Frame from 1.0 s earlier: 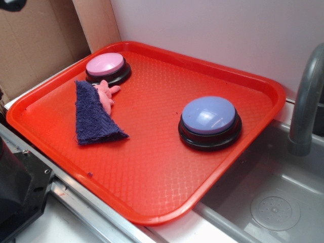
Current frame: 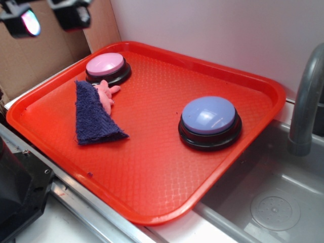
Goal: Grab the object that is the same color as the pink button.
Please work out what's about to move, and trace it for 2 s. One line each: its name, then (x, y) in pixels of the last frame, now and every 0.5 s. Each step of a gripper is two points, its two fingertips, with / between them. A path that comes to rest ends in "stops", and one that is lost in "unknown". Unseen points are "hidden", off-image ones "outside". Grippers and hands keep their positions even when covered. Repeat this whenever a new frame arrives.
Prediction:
pink plush bunny: (103, 98) (101, 98) (100, 99) (92, 101) (84, 100)
dark purple cloth: (94, 119) (92, 123) (91, 126) (87, 127) (80, 133)
robot's right gripper: (40, 40)/(80, 33) (83, 72)/(121, 65) (89, 94)/(124, 90) (85, 107)/(116, 103) (88, 103)/(111, 101)

